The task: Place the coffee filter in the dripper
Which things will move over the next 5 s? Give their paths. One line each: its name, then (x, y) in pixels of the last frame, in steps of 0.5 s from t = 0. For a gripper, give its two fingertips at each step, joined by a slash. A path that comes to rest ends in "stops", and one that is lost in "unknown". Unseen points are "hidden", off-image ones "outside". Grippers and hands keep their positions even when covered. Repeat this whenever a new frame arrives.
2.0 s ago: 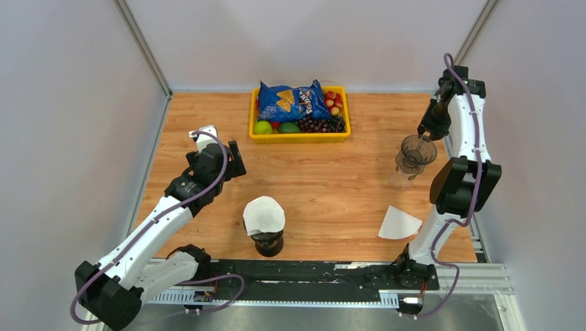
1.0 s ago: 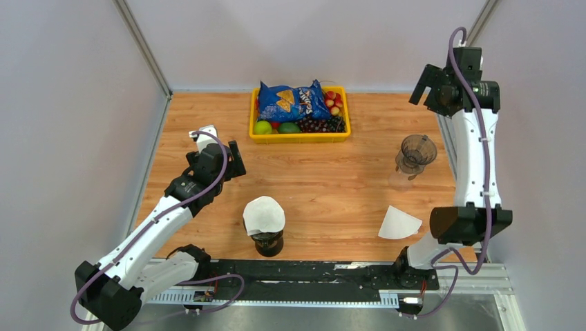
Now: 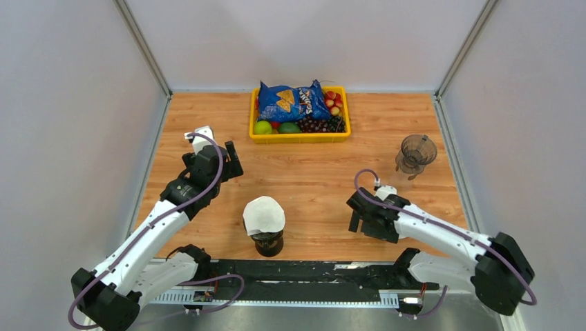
white paper coffee filter: hidden (398, 224) (396, 220) (387, 213) (373, 208) (364, 205) (361, 204) hidden hidden (310, 164) (307, 163)
robot's left gripper: (207, 168)/(234, 161) (208, 168)/(235, 161) (207, 168)/(234, 160) (207, 168)/(234, 160) (207, 168)/(234, 160) (207, 168)/(234, 160) (207, 168)/(234, 160) (207, 168)/(234, 160) (212, 160)/(239, 152) (260, 148)/(282, 149) (279, 152)/(300, 156)
robot's right gripper: (357, 230)/(385, 237) (368, 221)/(391, 237) (371, 217)/(392, 233) (368, 216)/(384, 224) (356, 214)/(362, 216) (350, 213)/(360, 216) (346, 213)/(355, 215) (351, 213)/(352, 213) (347, 195)/(347, 195) (319, 183)/(319, 183) (303, 179)/(303, 179)

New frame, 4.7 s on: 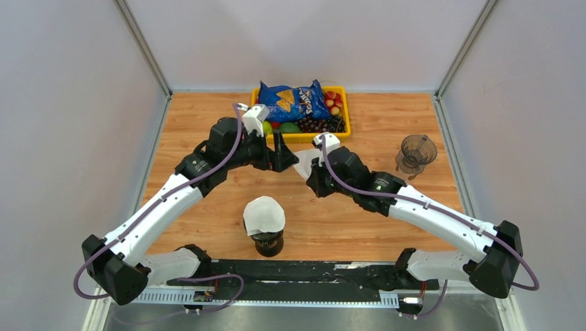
white paper coffee filter: (309, 164) (306, 162) (302, 161) stops
robot's left gripper: (277, 154)/(298, 159) (283, 154)/(300, 156) (288, 159)/(298, 159) (295, 158)/(295, 158) stops
robot's right gripper: (308, 182)/(308, 182) (299, 179)/(300, 179) (297, 177)/(297, 177) (295, 178)/(300, 176) (322, 161)/(349, 160) (318, 166)/(343, 166) (312, 166)/(335, 165) stops

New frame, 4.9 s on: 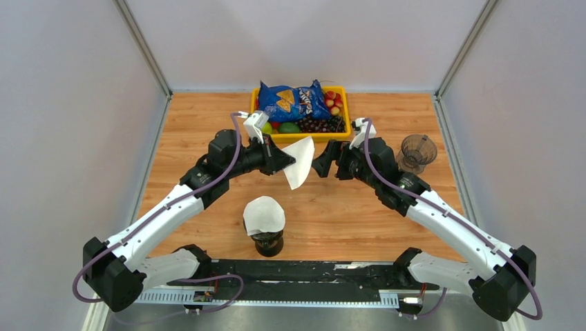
white paper coffee filter: (299, 161) (299, 165) (298, 168) (301, 168) (304, 168) stops
robot's left gripper: (295, 159)/(295, 159) (299, 164)/(299, 164) (301, 166)/(301, 166) (300, 166)/(300, 166) (300, 166)/(300, 166) (300, 168)/(300, 168) stops
robot's right gripper: (312, 163)/(335, 162) (307, 165)/(330, 162) (301, 168)/(322, 164) (309, 164)/(331, 160) (325, 159)/(350, 158) (324, 161)/(349, 160) (318, 167)/(342, 163) (323, 166)/(347, 162) (322, 173)/(346, 171) (315, 173)/(336, 170) (310, 170)/(331, 167)

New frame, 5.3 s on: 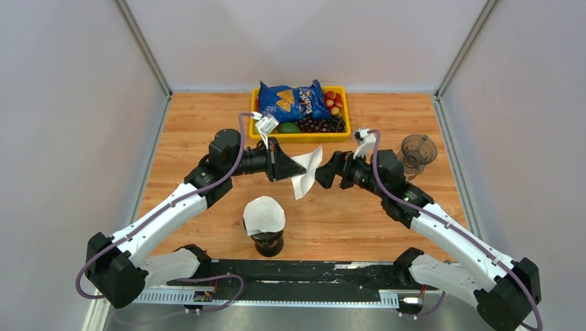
robot's left gripper: (306, 170)/(306, 170) (308, 173)/(308, 173) (306, 175)/(306, 175) (306, 178)/(306, 178) (307, 178)/(307, 178) (290, 155)/(305, 165) (292, 155)/(308, 167) (314, 170)/(322, 176) (318, 169)/(318, 169) (308, 160)/(308, 160) (296, 156)/(296, 156)
robot's right gripper: (310, 172)/(330, 168) (313, 176)/(329, 167) (314, 180)/(323, 171) (316, 183)/(320, 176) (317, 182)/(318, 182) (321, 169)/(322, 169) stops

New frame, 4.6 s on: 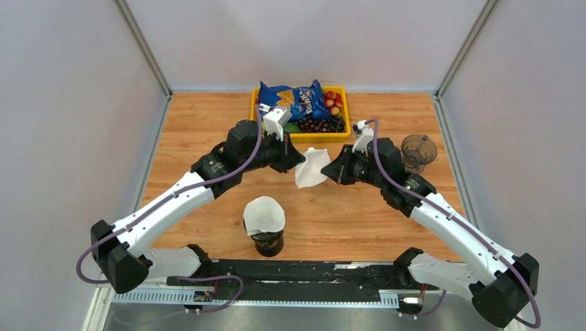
white paper coffee filter: (312, 168) (310, 171) (310, 172) (323, 168) (363, 155) (403, 143) (416, 144) (419, 149) (418, 151) (403, 147) (361, 156)
robot's left gripper: (304, 158)/(304, 158) (294, 158)/(294, 158) (292, 161)/(292, 161) (291, 156)/(305, 165) (274, 145)/(298, 160) (251, 149)/(277, 154) (250, 150)/(275, 156) (250, 151)/(275, 157) (251, 152)/(276, 158) (270, 150)/(292, 159) (315, 148)/(338, 159)
robot's right gripper: (322, 170)/(322, 170) (322, 171)/(322, 171) (325, 170)/(325, 170) (327, 170)/(327, 170) (348, 157)/(348, 157) (413, 133)/(413, 133) (432, 145)/(432, 145) (431, 154)/(432, 154) (429, 154)/(429, 154) (405, 140)/(405, 140) (355, 156)/(355, 156)

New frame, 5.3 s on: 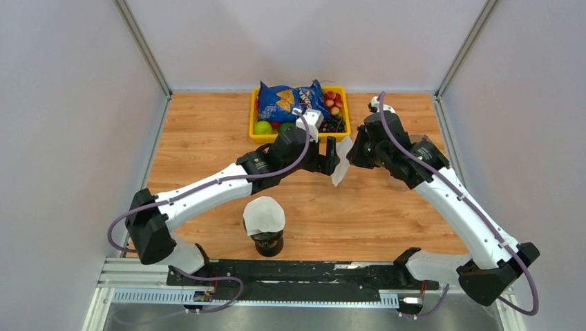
white paper coffee filter: (343, 161) (338, 168) (329, 164) (333, 161) (334, 163) (333, 169) (357, 150) (408, 133) (415, 140) (419, 146) (419, 146)
robot's left gripper: (314, 152)/(339, 159) (317, 156)/(342, 162) (325, 156)/(329, 157) (320, 158)/(323, 159) (319, 162)/(323, 164) (314, 161)/(336, 174) (295, 148)/(320, 160) (247, 147)/(274, 148) (250, 152)/(276, 153) stops
robot's right gripper: (349, 156)/(349, 156) (342, 162)/(342, 162) (341, 166)/(341, 166) (348, 164)/(348, 164) (352, 164)/(352, 164) (349, 167)/(349, 167) (375, 155)/(375, 155) (429, 141)/(429, 141) (433, 153)/(434, 154) (430, 150)/(442, 158) (428, 144)/(433, 147)

